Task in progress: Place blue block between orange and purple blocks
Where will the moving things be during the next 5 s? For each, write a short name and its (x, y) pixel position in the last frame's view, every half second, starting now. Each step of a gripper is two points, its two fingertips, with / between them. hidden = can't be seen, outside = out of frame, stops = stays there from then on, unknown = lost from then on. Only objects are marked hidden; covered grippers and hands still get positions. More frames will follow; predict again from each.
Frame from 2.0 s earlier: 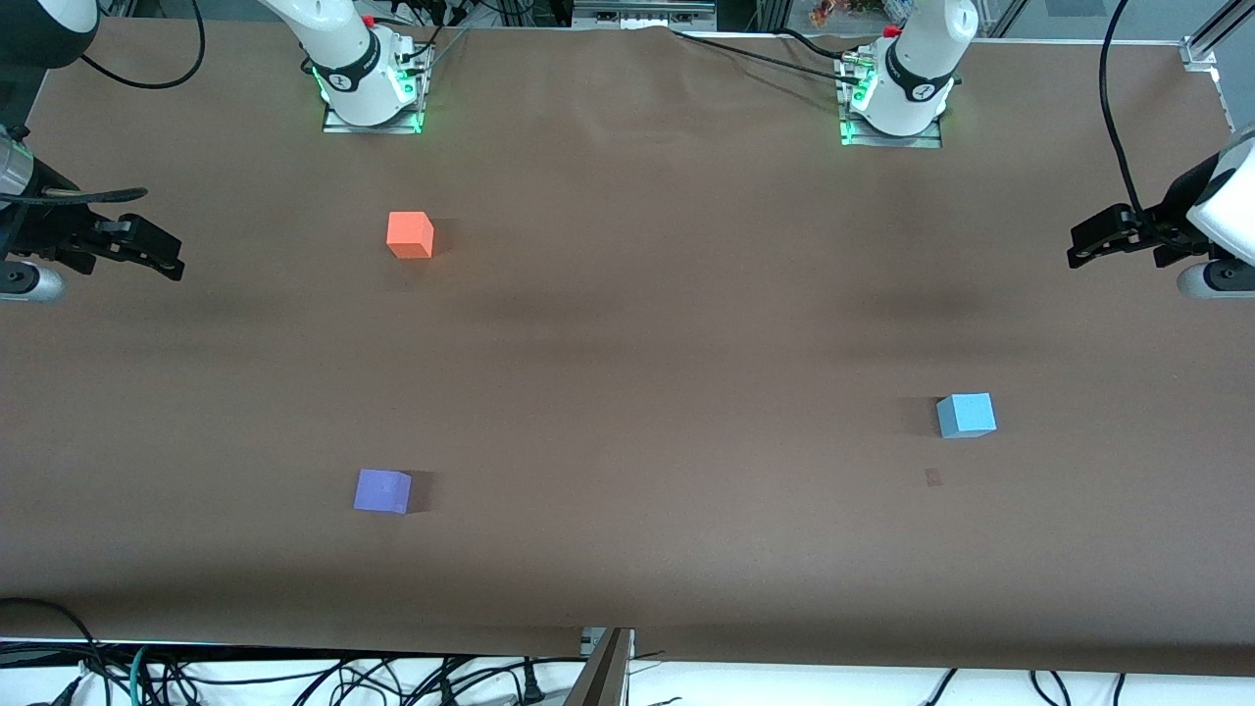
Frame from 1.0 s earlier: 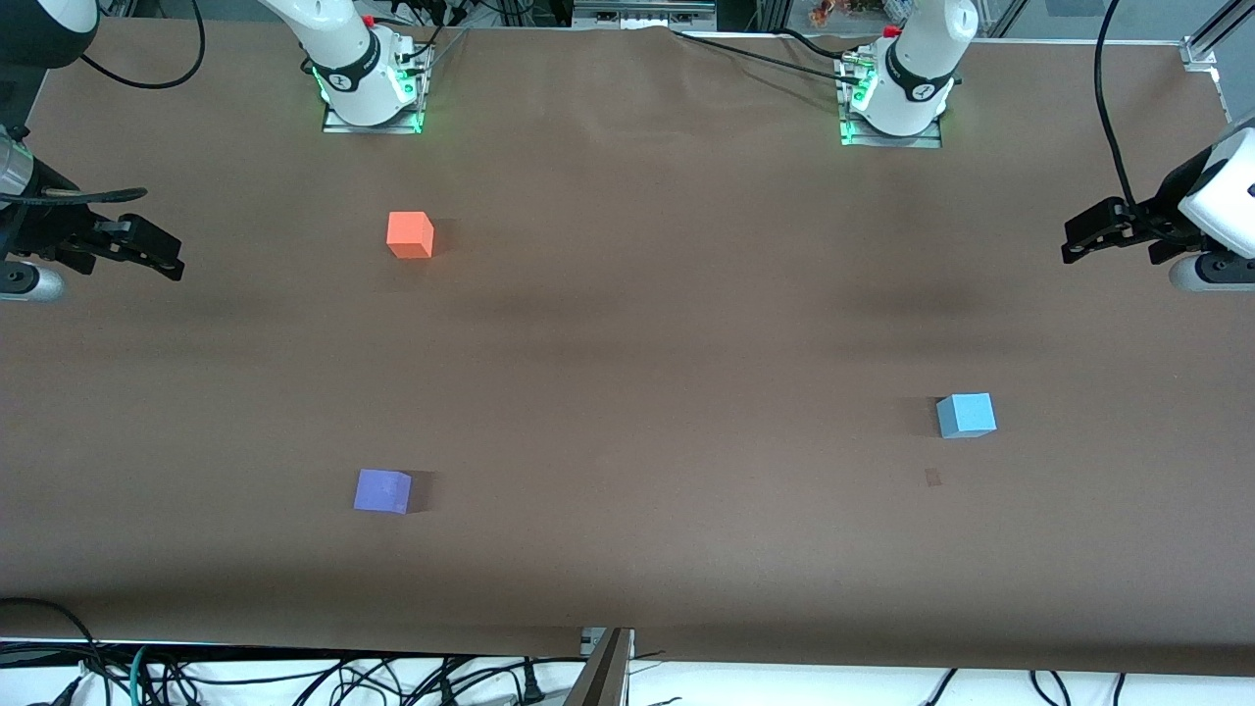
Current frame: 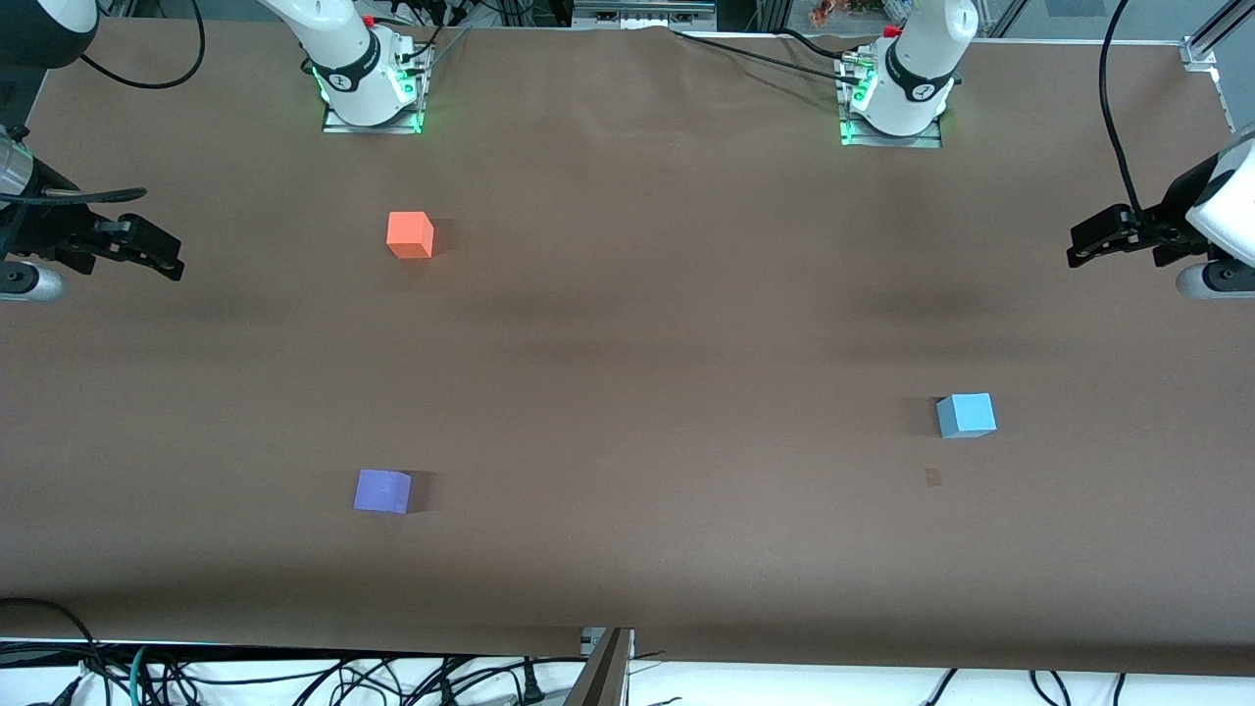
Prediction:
light blue block: (965, 414) (965, 414) (965, 414) (965, 414) (965, 414) (965, 414) (965, 414) (965, 414) (964, 414) (949, 416) (858, 418)
robot's left gripper: (1072, 259)/(1151, 257) (1072, 259)/(1151, 257) (1068, 264)/(1146, 262) (1055, 283)/(1131, 281) (1043, 329)/(1118, 328) (997, 362)/(1066, 361) (961, 407)/(1015, 402) (949, 418)/(1000, 412) (941, 419)/(988, 415) (941, 421)/(974, 420) (844, 420)/(875, 425)

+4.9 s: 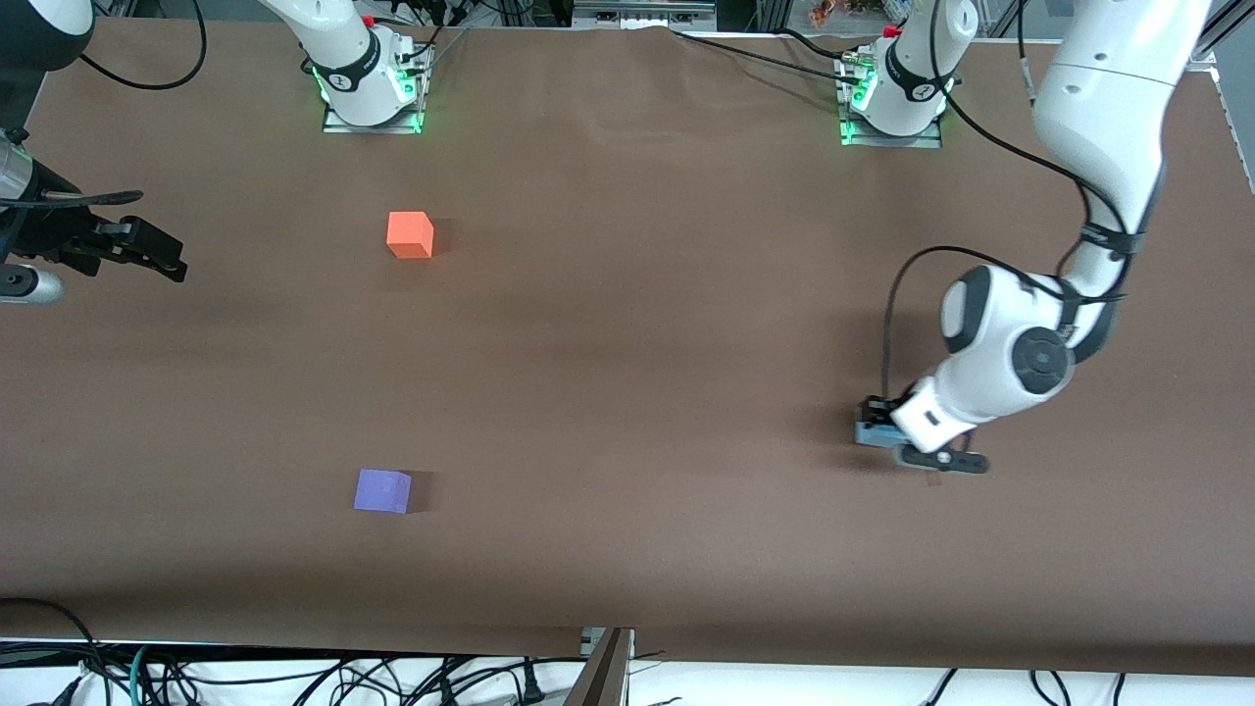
light blue block: (881, 422) (669, 389) (568, 366) (561, 367) stops
robot's left gripper: (860, 422)/(892, 427) (658, 385)/(690, 384) (551, 360)/(582, 357) (543, 360)/(578, 358) (551, 381)/(606, 375) (698, 407)/(762, 397) (913, 292)/(992, 284) (1009, 254)/(1084, 243) (1013, 256)/(1089, 256) (1024, 261)/(1101, 261) (1048, 267)/(1129, 266)
robot's right gripper: (101, 269)/(180, 274) (108, 273)/(186, 278) (118, 277)/(195, 282) (149, 297)/(222, 302) (175, 311)/(244, 316) (288, 344)/(349, 351) (442, 357)/(498, 373) (503, 369)/(554, 386) (525, 370)/(575, 385) (533, 365)/(582, 380) (543, 371)/(573, 379)

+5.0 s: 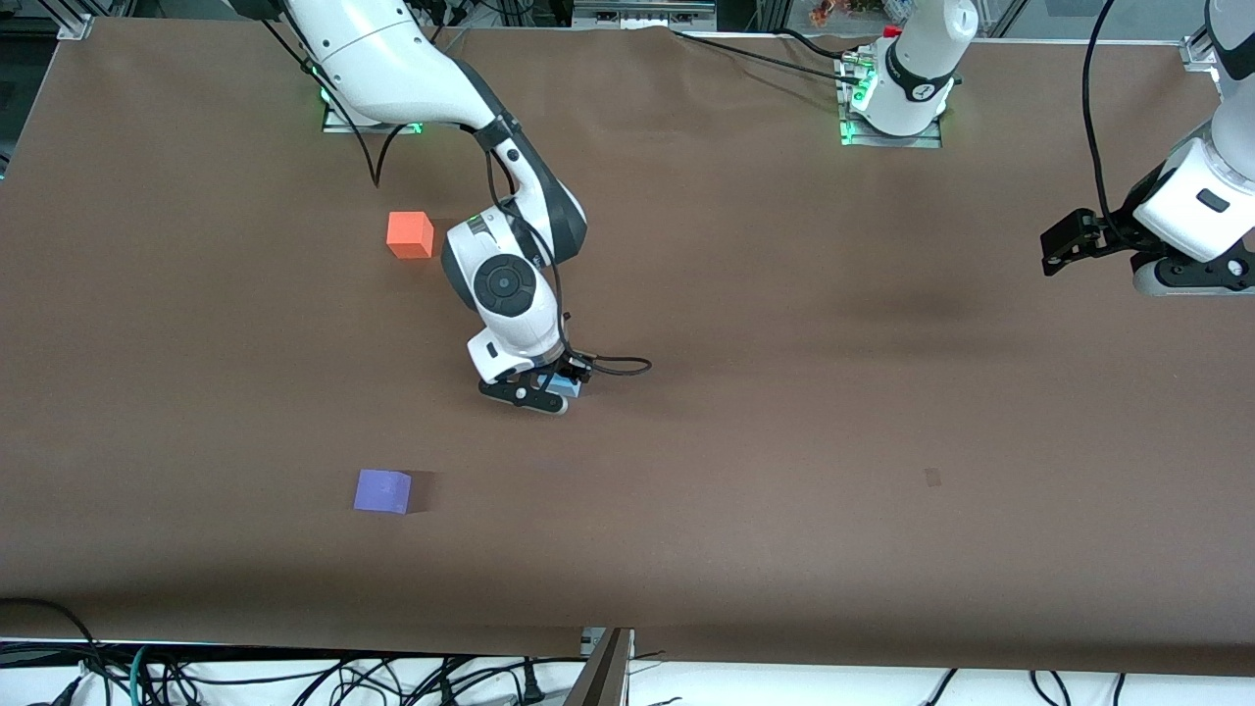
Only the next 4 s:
light blue block: (559, 375) (432, 376) (384, 363) (388, 355) stops
robot's right gripper: (542, 372)/(572, 380) (404, 381)/(439, 383) (359, 367)/(392, 369) (367, 358)/(398, 360) (368, 355)/(400, 357) (343, 366)/(399, 370) (257, 344)/(325, 340) (203, 316)/(277, 314) (122, 272)/(210, 270)

